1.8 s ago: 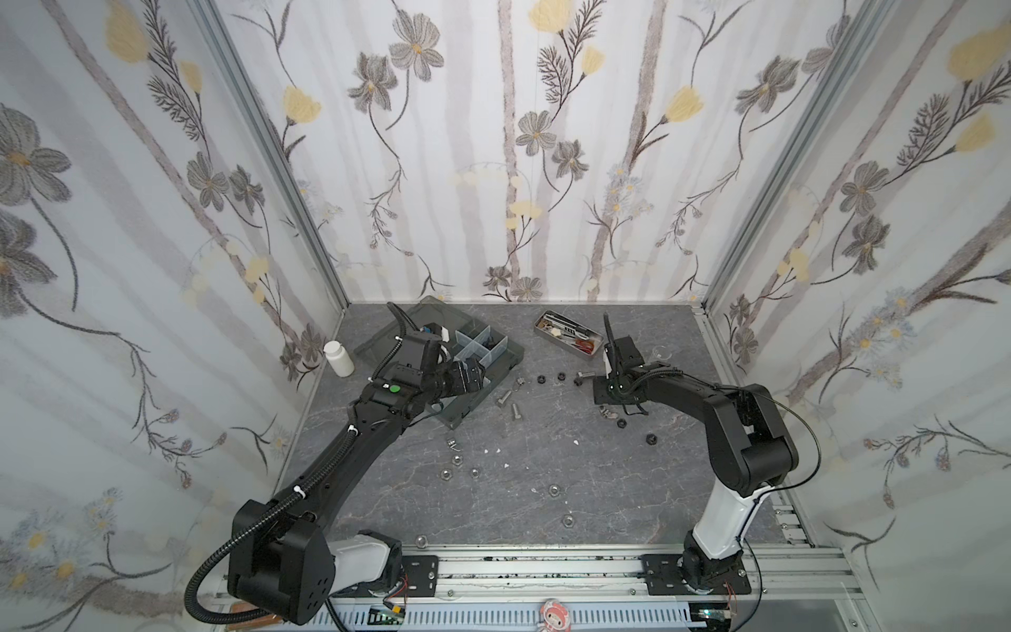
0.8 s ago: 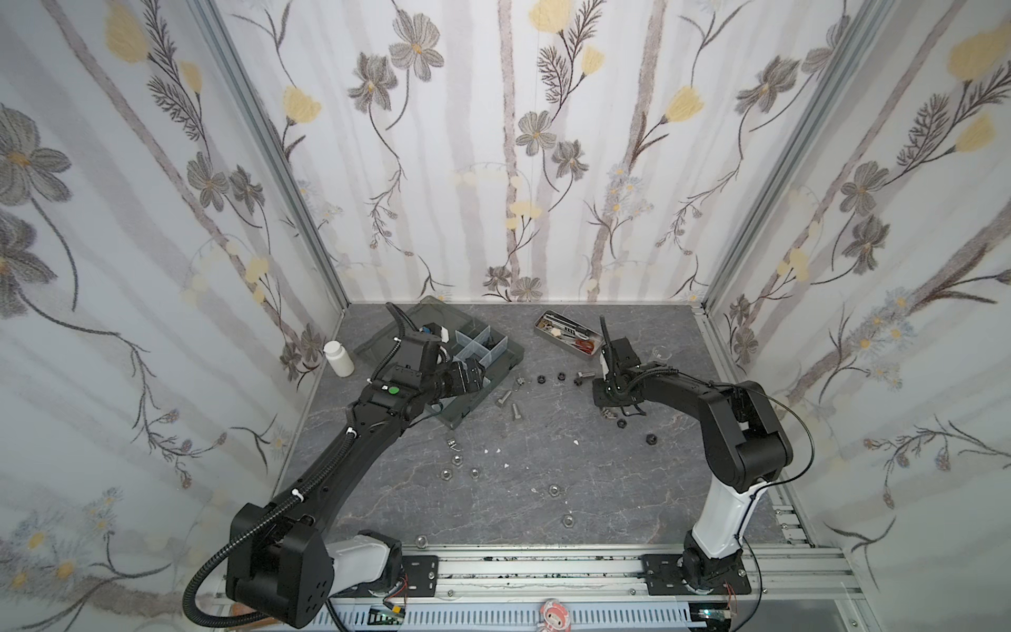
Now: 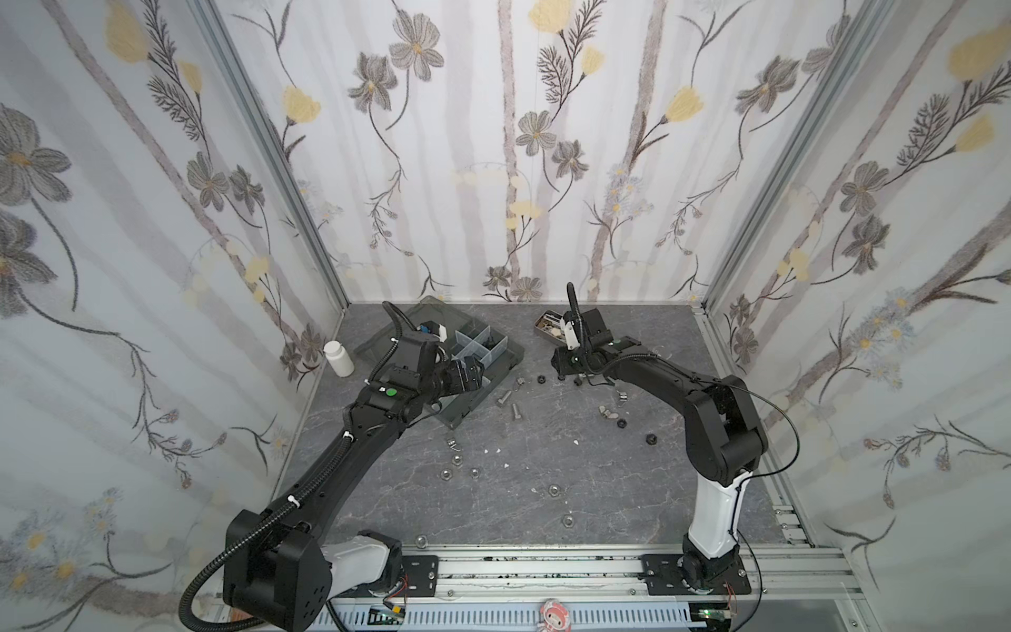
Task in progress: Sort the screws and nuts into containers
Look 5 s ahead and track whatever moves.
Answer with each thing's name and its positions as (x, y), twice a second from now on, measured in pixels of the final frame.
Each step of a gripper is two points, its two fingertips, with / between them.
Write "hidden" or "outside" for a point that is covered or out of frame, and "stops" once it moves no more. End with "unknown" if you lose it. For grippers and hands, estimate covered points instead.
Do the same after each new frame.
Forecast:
left gripper: (479, 365)/(480, 386) (479, 365)/(480, 386) (479, 365)/(480, 386) (479, 366)/(481, 386) (480, 367)/(482, 386) (482, 368)/(482, 387) (482, 368)/(482, 387) (472, 379)/(473, 398) (459, 393)/(463, 412) (450, 411)/(457, 427) (449, 429)/(458, 438)
right gripper: (556, 371)/(559, 367) (528, 357)/(532, 353) (501, 347)/(504, 342) (484, 342)/(485, 337) (484, 340)/(486, 335) (485, 340)/(487, 334) (484, 341)/(487, 330) (498, 343)/(498, 330) (517, 346)/(513, 332) (538, 356)/(530, 341) (554, 369)/(544, 353)

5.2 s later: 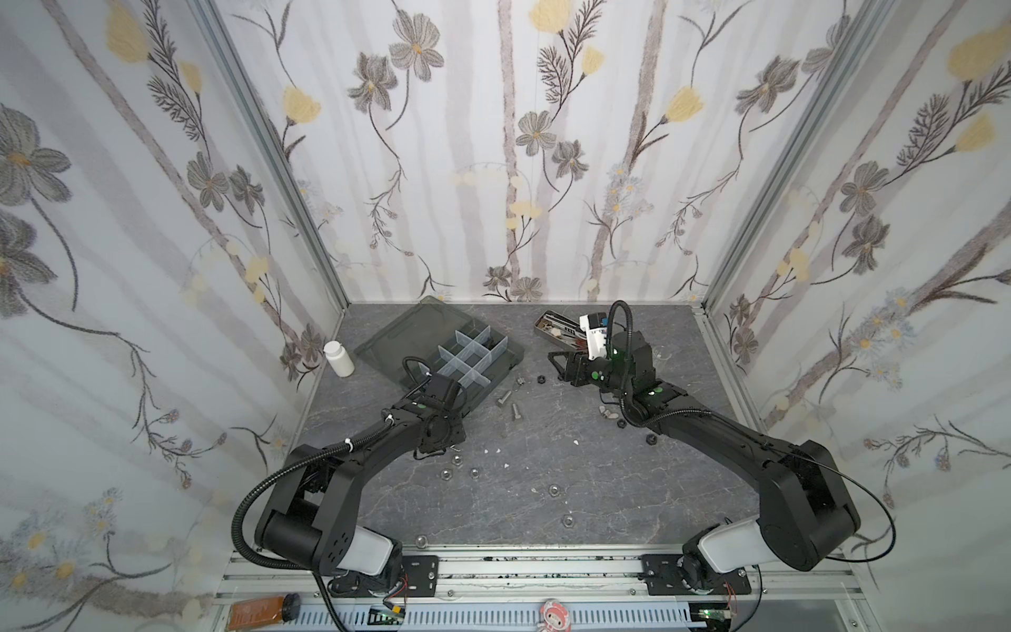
left gripper: (449, 434)/(460, 441) (449, 438)/(461, 442) (449, 438)/(461, 442) (449, 438)/(461, 443) (450, 439)/(459, 444) (450, 439)/(458, 443) (452, 437)/(459, 441) (455, 416)/(463, 421) (455, 401)/(463, 406) (459, 385)/(467, 389) (464, 368)/(472, 372)

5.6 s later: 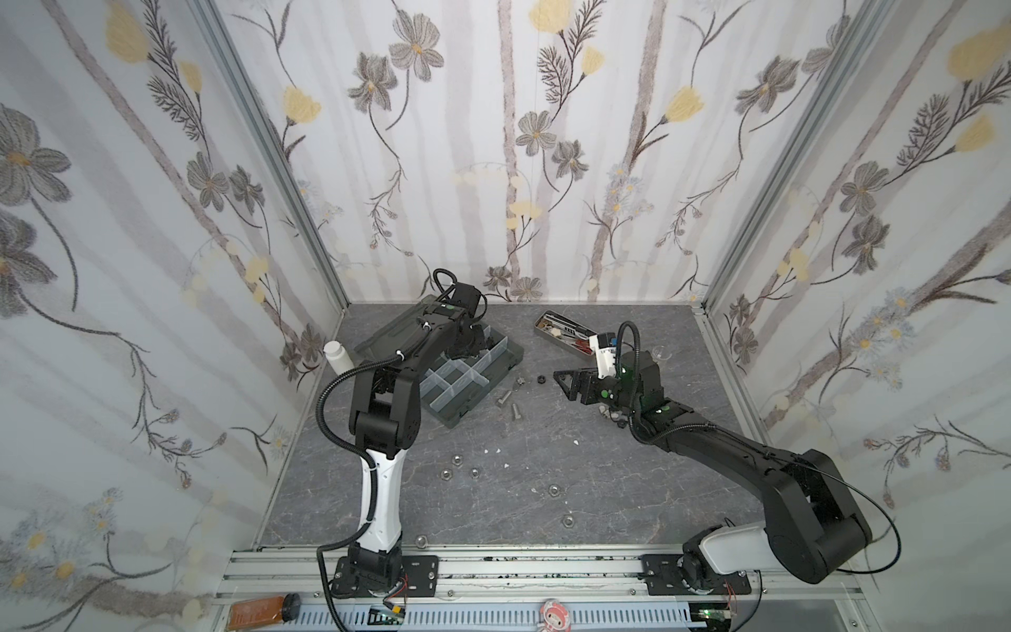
left gripper: (471, 348)/(479, 351) (469, 351)/(477, 354) (467, 349)/(479, 351) (464, 337)/(477, 339) (459, 353)/(467, 366) (457, 371)/(460, 390) (455, 384)/(458, 403) stops
right gripper: (566, 392)/(554, 374) (564, 392)/(553, 376) (561, 390)/(550, 375) (545, 390)/(536, 377) (528, 393)/(521, 379) (518, 390)/(512, 376) (513, 386)/(509, 373) (515, 379)/(510, 370) (512, 384)/(510, 374) (513, 388)/(514, 377) (513, 389)/(516, 380)

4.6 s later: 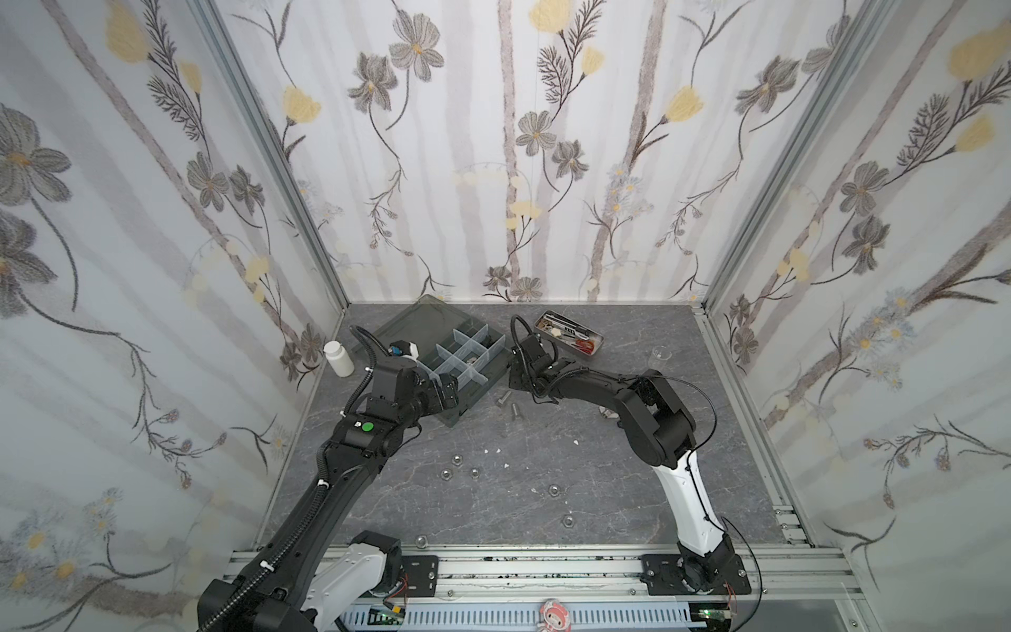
right gripper: (513, 389)/(515, 378) (513, 389)/(516, 380) (513, 390)/(518, 384) (512, 381)/(516, 374) (509, 365)/(512, 359) (488, 349)/(490, 343) (472, 345)/(474, 340) (469, 348)/(469, 341) (468, 344)/(467, 333) (491, 338)/(486, 326) (534, 350)/(528, 337)

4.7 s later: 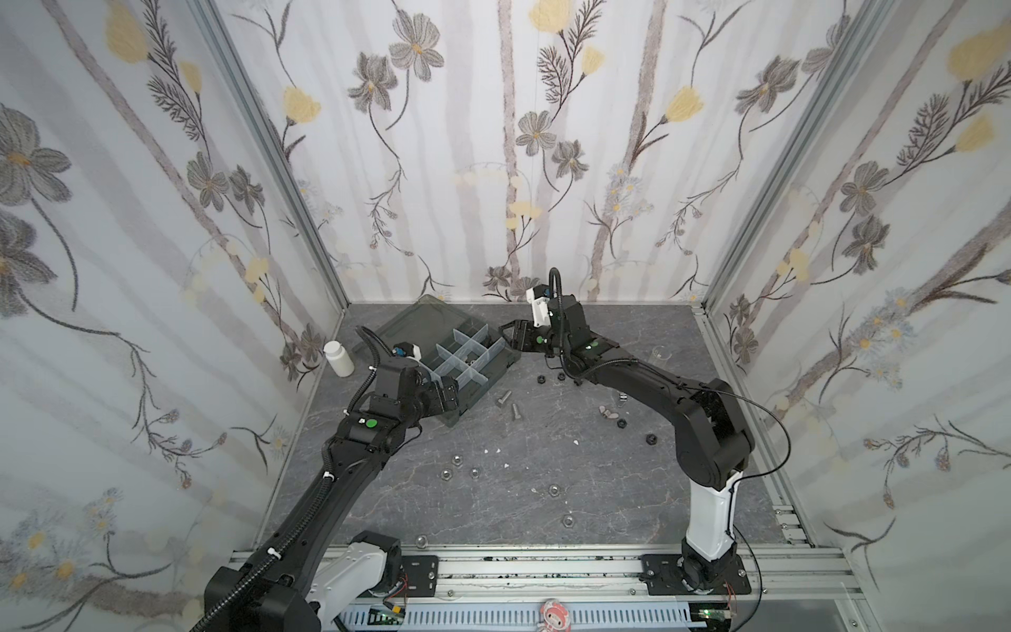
right gripper: (506, 340)/(499, 327) (553, 357)/(547, 344) (598, 375)/(594, 362) (619, 392)/(619, 380) (618, 401)/(621, 390) (616, 402)/(621, 392) (615, 402)/(621, 394) (614, 403)/(621, 397) (614, 401)/(620, 396) (591, 384)/(596, 378) (548, 358)/(550, 351)

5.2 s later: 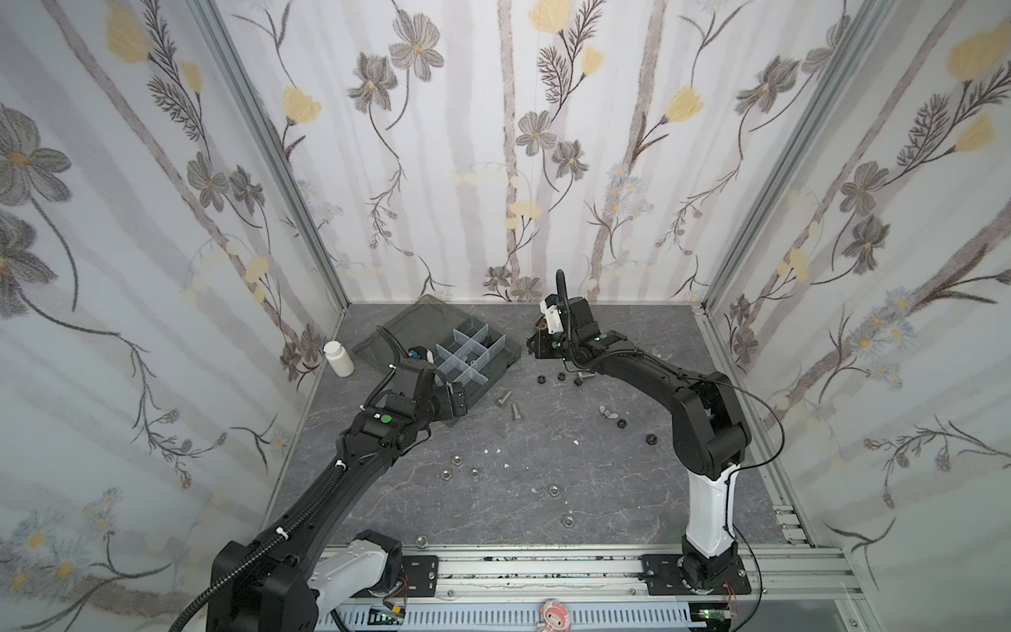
left gripper: (463, 392)/(466, 412) (464, 387)/(468, 408) (462, 386)/(465, 407) (460, 386)/(463, 406) (458, 387)/(461, 407) (462, 385)/(464, 406) (486, 384)/(487, 406) (511, 391)/(511, 413) (519, 394)/(519, 416) stops
right gripper: (529, 348)/(531, 341) (498, 343)/(499, 337) (484, 348)/(486, 342) (471, 352)/(472, 348) (468, 354)/(467, 344) (487, 345)/(481, 333) (540, 347)/(534, 333) (587, 377)/(580, 363) (603, 410)/(596, 398) (603, 416)/(595, 405) (599, 417)/(591, 406)

